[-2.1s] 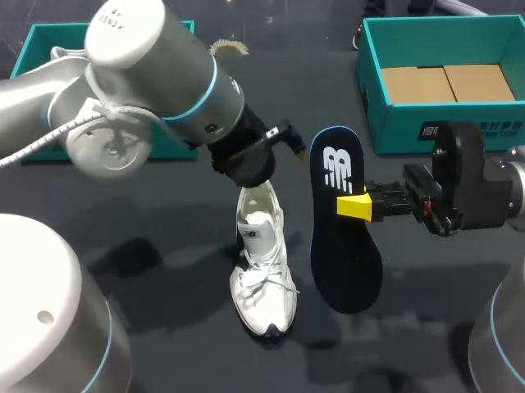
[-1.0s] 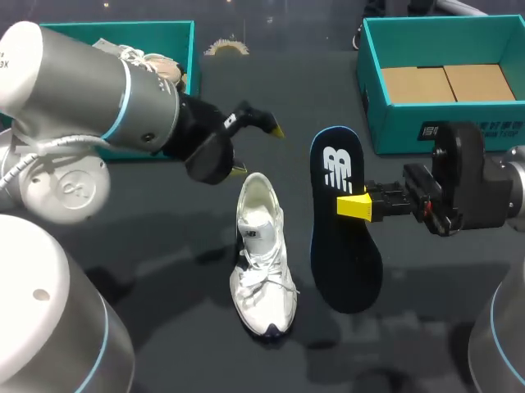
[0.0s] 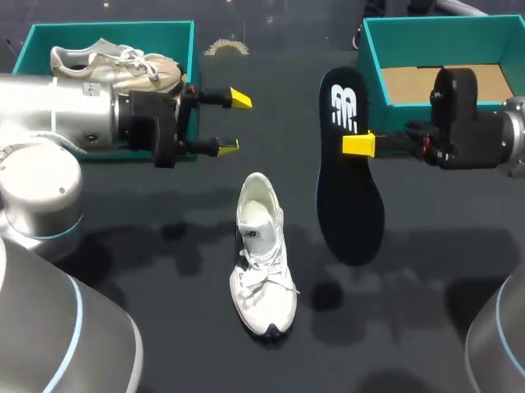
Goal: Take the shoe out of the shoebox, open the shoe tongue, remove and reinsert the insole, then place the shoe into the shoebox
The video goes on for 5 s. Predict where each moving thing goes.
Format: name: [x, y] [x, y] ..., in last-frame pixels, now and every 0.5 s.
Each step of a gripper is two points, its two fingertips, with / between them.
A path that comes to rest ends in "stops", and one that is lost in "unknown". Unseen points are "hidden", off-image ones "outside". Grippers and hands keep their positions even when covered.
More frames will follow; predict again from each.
black and blue insole: [349, 170] [342, 155] [333, 143] [323, 141] [316, 142] [311, 145] [303, 146] [296, 148] [294, 149] [292, 149] [289, 148]
robot's left gripper: [248, 106]/[238, 143] [245, 110]/[238, 144] [242, 108]/[236, 143] [242, 107]/[238, 143] [243, 106]/[239, 142] [261, 109]/[257, 143] [272, 114]/[268, 144] [277, 120]/[275, 141] [281, 129]/[280, 140] [284, 132]/[283, 139] [286, 136]/[285, 138]
robot's right gripper: [341, 144]/[340, 144] [333, 135]/[333, 135] [323, 112]/[322, 112] [317, 108]/[317, 109] [307, 104]/[307, 105] [299, 106]/[299, 108] [287, 106]/[287, 108] [284, 111]/[284, 113] [281, 113]/[281, 115] stops

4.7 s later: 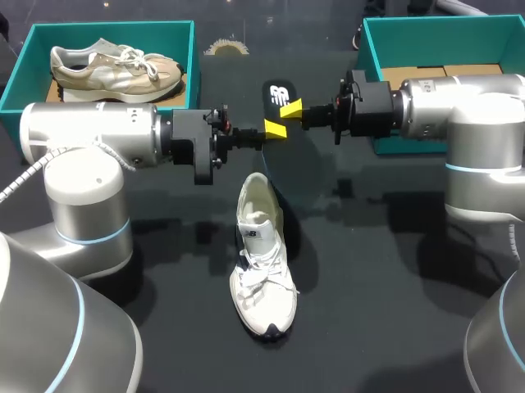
black and blue insole: [291, 149] [288, 148] [276, 152] [260, 160] [253, 155] [254, 147] [251, 146] [250, 136] [247, 125] [245, 122] [242, 120]
robot's left gripper: [285, 135]/[285, 136] [285, 136]/[284, 138] [268, 143]/[268, 145] [251, 152]/[250, 154] [249, 147]/[249, 150] [253, 142]/[253, 146] [248, 143]/[248, 146] [247, 138]/[247, 142] [246, 133]/[246, 136] [243, 129]/[244, 132] [242, 130]/[242, 131]
robot's right gripper: [279, 114]/[279, 116] [284, 110]/[284, 122] [304, 109]/[300, 143] [314, 113]/[309, 146] stops

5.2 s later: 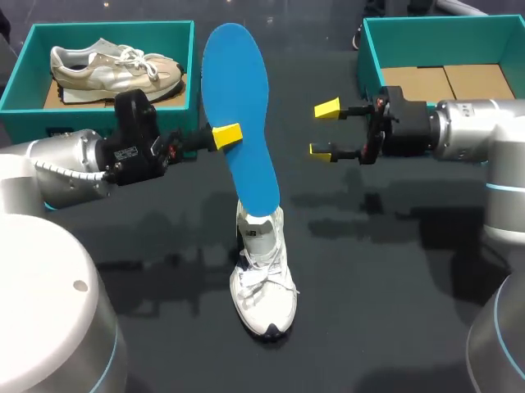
black and blue insole: [241, 120] [236, 129] [234, 143] [233, 156] [234, 162] [236, 167] stops
robot's left gripper: [240, 128]/[240, 129] [233, 132]/[233, 132] [229, 143]/[229, 142] [229, 151]/[229, 150] [231, 154]/[231, 152] [232, 161]/[232, 159] stops
robot's right gripper: [314, 114]/[310, 146] [314, 114]/[310, 146] [314, 114]/[310, 146] [315, 114]/[311, 146] [319, 113]/[319, 142] [318, 111]/[328, 137] [312, 106]/[337, 130] [287, 95]/[325, 112] [254, 91]/[305, 98] [225, 99]/[284, 93] [208, 105]/[268, 93]

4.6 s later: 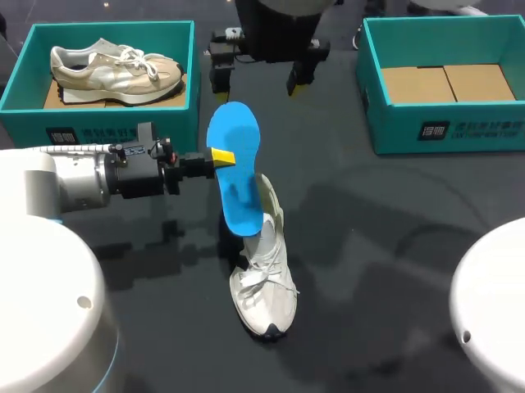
black and blue insole: [236, 169] [236, 169] [236, 169] [236, 169] [236, 169] [236, 169] [236, 169] [235, 165] [232, 157] [229, 149] [226, 126]
robot's left gripper: [234, 160]/[233, 158] [234, 160]/[234, 158] [234, 160]/[234, 158] [234, 160]/[234, 158] [234, 160]/[234, 159] [234, 160]/[234, 159] [234, 160]/[234, 159] [234, 160]/[234, 159] [234, 160]/[234, 159] [232, 152]/[232, 151] [219, 125]/[219, 126]
robot's right gripper: [221, 100]/[281, 93] [207, 105]/[267, 92] [199, 105]/[259, 94] [236, 101]/[295, 98] [261, 100]/[317, 104] [277, 101]/[328, 113] [297, 111]/[341, 130] [314, 111]/[345, 138] [328, 115]/[341, 150] [333, 123]/[337, 158] [336, 123]/[338, 160]

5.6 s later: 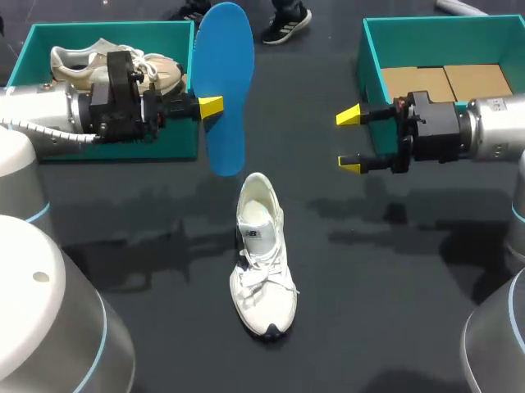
black and blue insole: [223, 88] [221, 75] [223, 76] [228, 93] [239, 97] [241, 114] [247, 127] [257, 126] [268, 125] [273, 126] [277, 128]
robot's left gripper: [221, 100]/[222, 102] [217, 88]/[218, 91] [219, 87]/[219, 90] [224, 101]/[224, 104] [232, 96]/[232, 100] [234, 107]/[234, 110] [243, 118]/[242, 120] [252, 118]/[251, 120] [265, 114]/[264, 116] [271, 117]/[270, 119] [276, 116]/[276, 118]
robot's right gripper: [336, 123]/[338, 159] [336, 122]/[338, 159] [336, 122]/[338, 159] [335, 122]/[337, 159] [336, 123]/[338, 159] [336, 122]/[337, 159] [331, 123]/[334, 159] [313, 124]/[317, 160] [299, 133]/[301, 163] [284, 126]/[286, 152] [278, 132]/[279, 148]

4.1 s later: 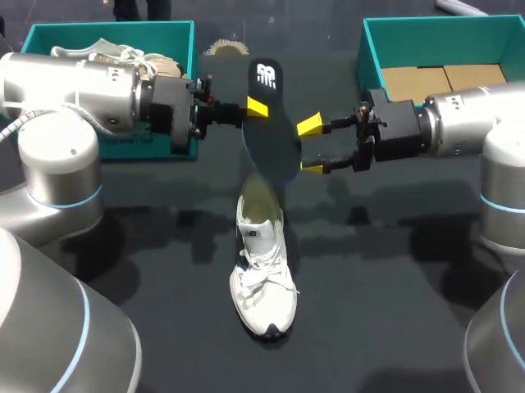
black and blue insole: [270, 124] [274, 126] [278, 129] [282, 131] [285, 133] [285, 129] [294, 129] [294, 130] [289, 126] [288, 125] [283, 126]
robot's left gripper: [266, 114]/[266, 116] [272, 116]/[271, 118] [277, 117]/[276, 119] [279, 119]/[278, 121] [280, 120]/[280, 122] [280, 117]/[278, 125] [256, 120]/[245, 155] [245, 114]/[229, 153] [222, 123]/[200, 168] [224, 126]/[200, 173] [221, 143]/[197, 188]
robot's right gripper: [296, 132]/[298, 161] [283, 128]/[284, 151] [277, 132]/[278, 146] [276, 133]/[276, 143] [278, 136]/[278, 139] [278, 136]/[278, 138] [288, 135]/[288, 137] [288, 137]/[288, 138] [281, 135]/[281, 136] [280, 138]/[280, 139] [274, 142]/[274, 143]

